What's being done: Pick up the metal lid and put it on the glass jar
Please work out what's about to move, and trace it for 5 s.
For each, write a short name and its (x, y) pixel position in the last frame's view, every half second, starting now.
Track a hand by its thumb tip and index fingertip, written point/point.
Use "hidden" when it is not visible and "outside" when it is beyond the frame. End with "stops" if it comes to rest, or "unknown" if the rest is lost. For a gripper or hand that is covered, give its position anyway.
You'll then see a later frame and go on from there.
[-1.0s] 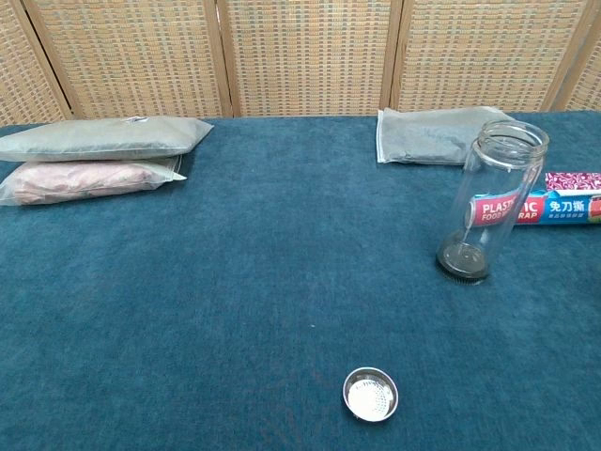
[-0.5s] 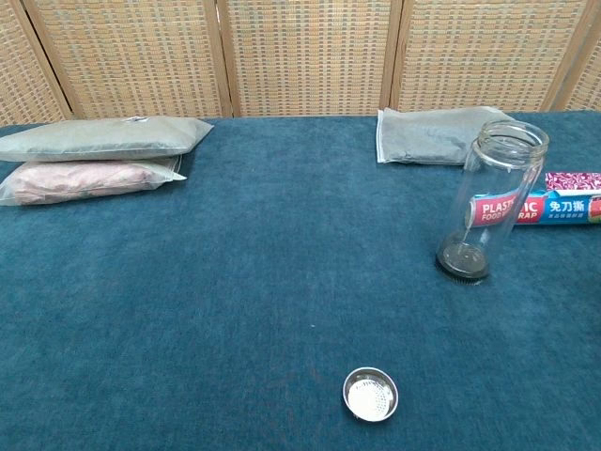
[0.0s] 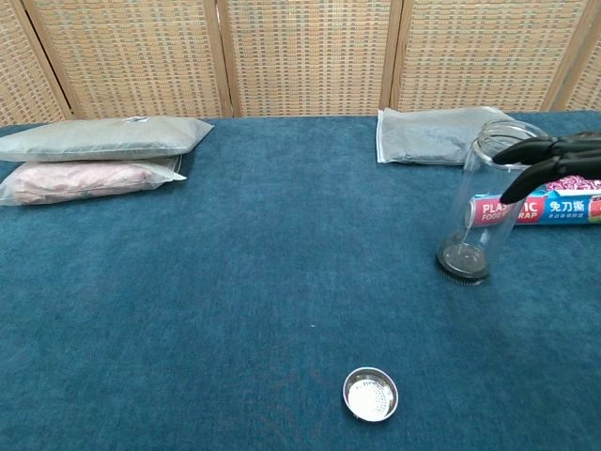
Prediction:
round metal strainer lid: (370, 395) (370, 395) (370, 395) (370, 395) (370, 395) (371, 396) (375, 401) (357, 371) (352, 175) (448, 118) (506, 114)
five-fingered robot hand: (599, 271)/(503, 200) (513, 379)/(413, 307) (452, 418)/(381, 357) (411, 414)/(371, 367) (386, 410)/(366, 381) (380, 402)/(373, 383) (371, 398)/(373, 388) (357, 368)/(352, 356) (352, 159)/(352, 149) (446, 99)/(449, 90) (505, 95)/(508, 88)

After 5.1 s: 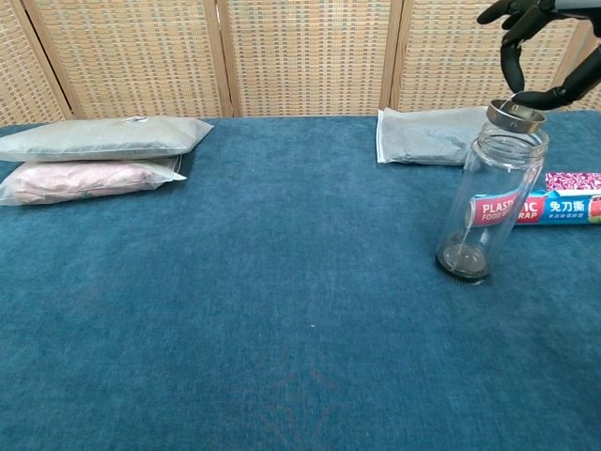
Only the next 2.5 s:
round metal strainer lid: (516, 116) (518, 127) (516, 135) (512, 145) stops
five-fingered robot hand: (516, 98)/(518, 90) (523, 113)/(525, 105) (528, 117)/(509, 81) (533, 118)/(478, 37) outside outside

